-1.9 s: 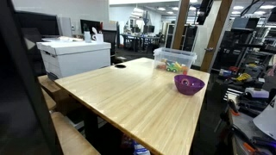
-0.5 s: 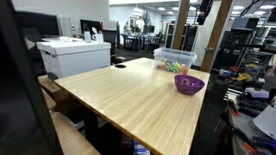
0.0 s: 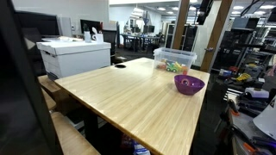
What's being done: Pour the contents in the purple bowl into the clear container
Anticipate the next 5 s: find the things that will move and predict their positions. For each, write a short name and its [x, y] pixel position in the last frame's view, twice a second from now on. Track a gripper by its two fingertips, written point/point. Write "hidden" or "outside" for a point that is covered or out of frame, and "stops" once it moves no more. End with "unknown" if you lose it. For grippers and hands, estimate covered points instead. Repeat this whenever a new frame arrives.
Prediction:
gripper: [201, 25]/[199, 23] [201, 25]/[198, 23] [200, 35]/[198, 34] [197, 50]/[195, 51] [194, 60]/[193, 64] [190, 63]/[189, 69] [186, 68]/[185, 75] [184, 73]/[184, 83] [185, 75]/[185, 86] [189, 79]/[188, 90] [189, 82]/[188, 89]

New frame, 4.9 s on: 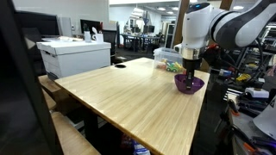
purple bowl: [189, 84] [189, 82] [188, 79] [184, 66] [180, 53] [178, 42] [179, 38] [181, 35] [184, 32] [186, 28] [188, 25]
gripper: [189, 82]/[188, 89] [188, 84]/[188, 87] [187, 83]/[187, 83] [182, 70]/[182, 70] [180, 52]/[180, 52] [179, 40]/[179, 40] [181, 34]/[181, 33] [183, 30]/[183, 30] [186, 26]/[186, 26] [190, 22]/[190, 21] [192, 19]/[193, 18]

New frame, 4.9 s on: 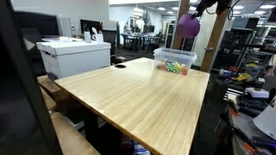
purple bowl: [188, 26] [186, 24] [184, 26] [183, 27] [183, 27] [182, 27] [184, 27] [184, 30] [183, 37] [183, 41] [183, 37]
gripper: [192, 19]/[192, 19] [191, 17]/[191, 17] [188, 19]/[188, 18] [186, 20]/[186, 20] [186, 21]/[186, 20] [186, 21]/[186, 20] [186, 20]/[187, 20] [189, 24]/[189, 23] [183, 34]/[184, 33] [187, 35]/[187, 34] [188, 29]/[188, 29]

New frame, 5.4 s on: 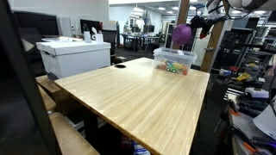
purple bowl: [182, 34] [178, 36] [176, 35] [174, 35] [173, 38] [174, 44] [178, 55] [179, 61] [176, 60] [172, 59] [167, 56]
small tape roll: [180, 53] [176, 63] [176, 63] [176, 63] [176, 63] [176, 63] [176, 63] hidden hidden hidden hidden
gripper: [187, 26]/[187, 26] [182, 29]/[182, 28] [178, 27]/[178, 27] [176, 30]/[176, 30] [177, 34]/[177, 34] [181, 41]/[181, 41] [190, 55]/[190, 56] [191, 60]/[192, 60] [191, 62]/[192, 62] [185, 58]/[185, 58] [178, 52]/[179, 52]

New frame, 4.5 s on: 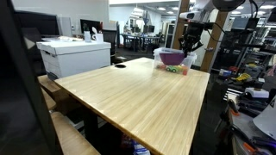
purple bowl: [172, 59] [166, 56] [161, 53] [157, 53] [156, 55] [156, 56] [158, 57] stops
gripper: [184, 57]/[185, 58] [178, 51]/[178, 52] [172, 49]/[173, 50] [168, 52]/[169, 52] [167, 53]/[167, 54] [167, 54]/[167, 54] [170, 55]/[170, 55] stops

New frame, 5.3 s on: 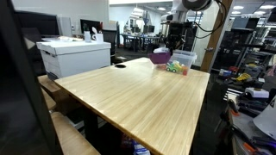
purple bowl: [160, 58] [160, 58] [160, 58] [157, 58] [154, 58] [151, 58] [149, 62] [147, 65] [147, 67] stops
gripper: [171, 55]/[171, 56] [171, 55]/[171, 56] [171, 55]/[171, 56] [171, 55]/[171, 56] [167, 54]/[167, 55] [162, 55]/[162, 56] [159, 60]/[159, 60] [157, 65]/[157, 65] [156, 66]/[158, 66] [157, 48]/[166, 51] [154, 41]/[166, 45]

